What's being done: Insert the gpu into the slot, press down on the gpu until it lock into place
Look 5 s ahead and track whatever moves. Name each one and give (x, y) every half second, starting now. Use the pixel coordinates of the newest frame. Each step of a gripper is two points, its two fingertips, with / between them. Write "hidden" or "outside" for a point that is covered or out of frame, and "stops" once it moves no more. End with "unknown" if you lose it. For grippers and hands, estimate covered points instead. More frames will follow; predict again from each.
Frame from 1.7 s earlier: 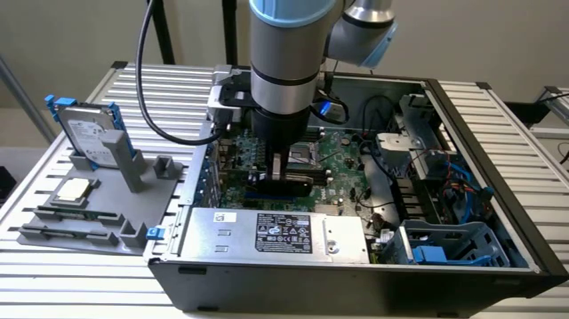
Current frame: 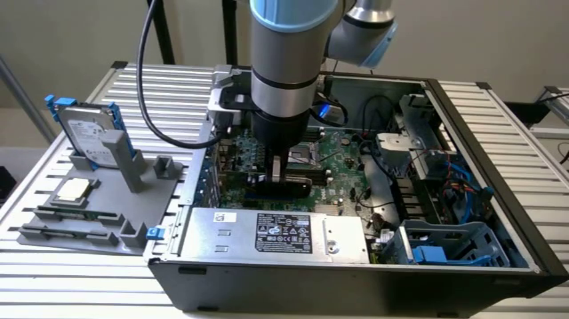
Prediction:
gripper: (274, 176)/(274, 184) (274, 176)/(274, 184) (274, 177)/(274, 185) (274, 177)/(274, 185) (273, 174)/(273, 186) (274, 167)/(273, 179) (274, 161)/(274, 171) (274, 166)/(274, 166) stops

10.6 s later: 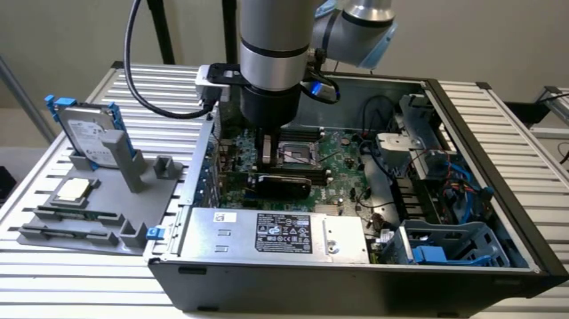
gripper: (266, 167)/(266, 167) (262, 169)/(262, 169) (258, 169)/(258, 169) (254, 168)/(254, 168) (247, 167)/(247, 167) (239, 167)/(239, 167) (235, 166)/(235, 166) (229, 165)/(229, 165) stops

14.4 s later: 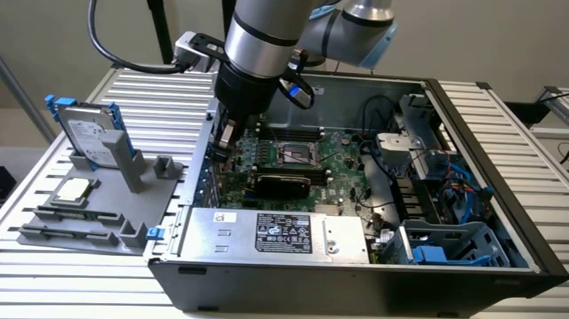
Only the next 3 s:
gripper: (222, 158)/(221, 158) (224, 155)/(224, 155) (228, 154)/(228, 154) (232, 154)/(232, 154) (238, 155)/(238, 155) (244, 156)/(244, 156) (250, 157)/(250, 157)

